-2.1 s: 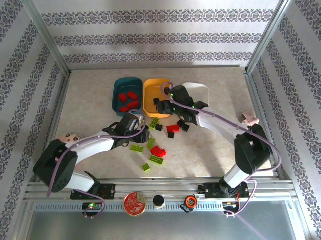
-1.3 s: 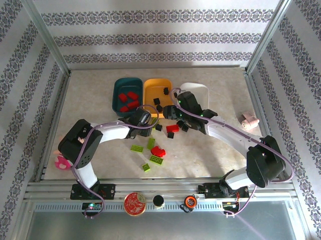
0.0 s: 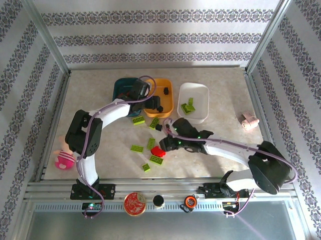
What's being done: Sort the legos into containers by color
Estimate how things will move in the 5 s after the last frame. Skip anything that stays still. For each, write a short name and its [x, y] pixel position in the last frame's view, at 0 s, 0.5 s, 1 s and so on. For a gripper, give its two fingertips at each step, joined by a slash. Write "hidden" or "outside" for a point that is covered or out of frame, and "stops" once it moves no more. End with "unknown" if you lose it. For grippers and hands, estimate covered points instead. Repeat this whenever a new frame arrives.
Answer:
red lego: [155, 151] hidden hidden hidden hidden hidden [132, 106] stops
robot's left gripper: [146, 102]/[157, 102] [126, 111]/[142, 111] [110, 122]/[127, 121] [108, 127]/[125, 124] [108, 132]/[124, 129] [110, 134]/[126, 131] [125, 145]/[139, 146] [136, 165]/[147, 172] [138, 163]/[148, 170] [139, 163]/[148, 169] [148, 161]/[152, 165]
robot's right gripper: [162, 144]/[172, 140] [152, 151]/[162, 144] [151, 152]/[159, 146] [152, 146]/[157, 142] [140, 121]/[145, 118] [129, 103]/[134, 102] [132, 103]/[142, 102] [143, 112]/[153, 111] [144, 111]/[154, 110] [147, 111]/[157, 111] [159, 112]/[170, 112]

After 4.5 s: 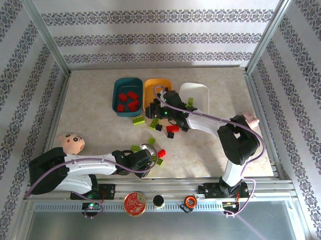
long green lego: [156, 160] [156, 160] [156, 160] [156, 160] [156, 160] [156, 160] hidden hidden [160, 136] hidden [195, 107]
robot's left gripper: [140, 163]/[147, 169] [149, 160]/[153, 164] [171, 122]/[175, 124] [186, 102]/[193, 104] [165, 108]/[178, 110] [131, 120]/[144, 124] [120, 130]/[135, 132] [115, 131]/[130, 133] [114, 132]/[130, 133] [115, 133]/[130, 134] [117, 135]/[132, 136]
robot's right gripper: [147, 111]/[157, 111] [162, 111]/[172, 111] [183, 109]/[194, 111] [188, 113]/[200, 114] [178, 124]/[189, 124] [158, 155]/[167, 149] [153, 166]/[162, 158] [153, 165]/[159, 158] [157, 150]/[161, 147] [186, 108]/[190, 108] [187, 99]/[198, 102]

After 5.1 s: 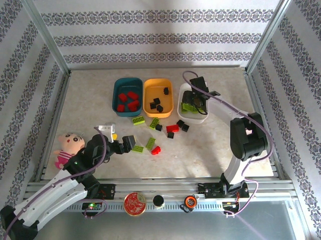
red lego: [156, 151] hidden hidden hidden hidden hidden [130, 100] stops
robot's left gripper: [118, 135]/[133, 137] [139, 145]/[152, 150] [155, 145]/[162, 150] [155, 148]/[159, 151] [146, 124]/[150, 125] [125, 92]/[128, 92] [123, 91]/[134, 88] [103, 108]/[118, 103] [94, 114]/[109, 108] [94, 114]/[109, 107] [110, 123]/[124, 119]
robot's right gripper: [187, 98]/[198, 101] [182, 108]/[195, 110] [187, 111]/[199, 114] [187, 111]/[200, 113] [188, 112]/[200, 115] [185, 118]/[198, 120] [156, 136]/[166, 131] [133, 147]/[141, 138] [134, 153]/[138, 146] [134, 148]/[136, 144] [164, 117]/[167, 116]

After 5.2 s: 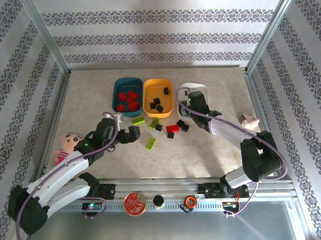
long green lego: [150, 143] [150, 143] hidden hidden hidden [128, 95] stops
robot's left gripper: [122, 131]/[138, 129] [134, 138]/[150, 142] [146, 141]/[156, 146] [149, 140]/[153, 143] [132, 114]/[137, 114] [125, 91]/[130, 90] [119, 95]/[135, 91] [122, 123]/[136, 121] [119, 130]/[134, 126] [119, 131]/[133, 128] [118, 132]/[132, 129]
robot's right gripper: [181, 106]/[185, 106] [185, 102]/[197, 104] [180, 114]/[193, 114] [181, 112]/[194, 113] [181, 115]/[194, 116] [178, 119]/[191, 119] [171, 126]/[183, 125] [166, 134]/[179, 133] [168, 135]/[173, 134] [162, 119]/[166, 118] [158, 101]/[168, 101]

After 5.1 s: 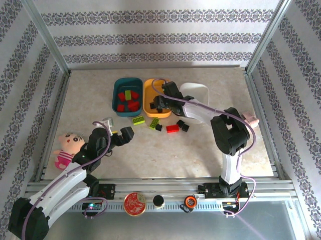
robot's right gripper: [158, 101]/[169, 100] [169, 116]/[181, 116] [181, 123]/[191, 125] [188, 126]/[194, 128] [185, 138]/[194, 139] [179, 137]/[191, 137] [181, 138]/[186, 138] [161, 107]/[166, 107] [154, 100]/[165, 99] [153, 119]/[162, 115] [155, 131]/[163, 125]

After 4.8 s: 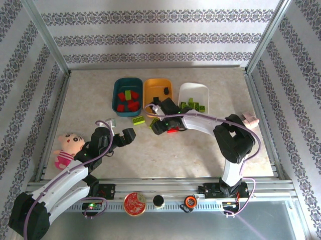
robot's left gripper: [121, 134]/[134, 131] [120, 134]/[134, 131] [121, 135]/[134, 131] [119, 132]/[134, 129] [123, 128]/[138, 126] [122, 105]/[132, 103] [124, 96]/[133, 95] [124, 96]/[131, 96] [126, 96]/[130, 96] [142, 90]/[147, 91] [186, 103]/[191, 105]
robot's right gripper: [155, 129]/[164, 124] [156, 131]/[160, 127] [156, 124]/[158, 122] [157, 97]/[160, 96] [156, 97]/[167, 96] [162, 109]/[173, 108] [167, 112]/[178, 110] [168, 111]/[179, 110] [169, 110]/[180, 109] [179, 112]/[190, 112] [193, 118]/[206, 119]

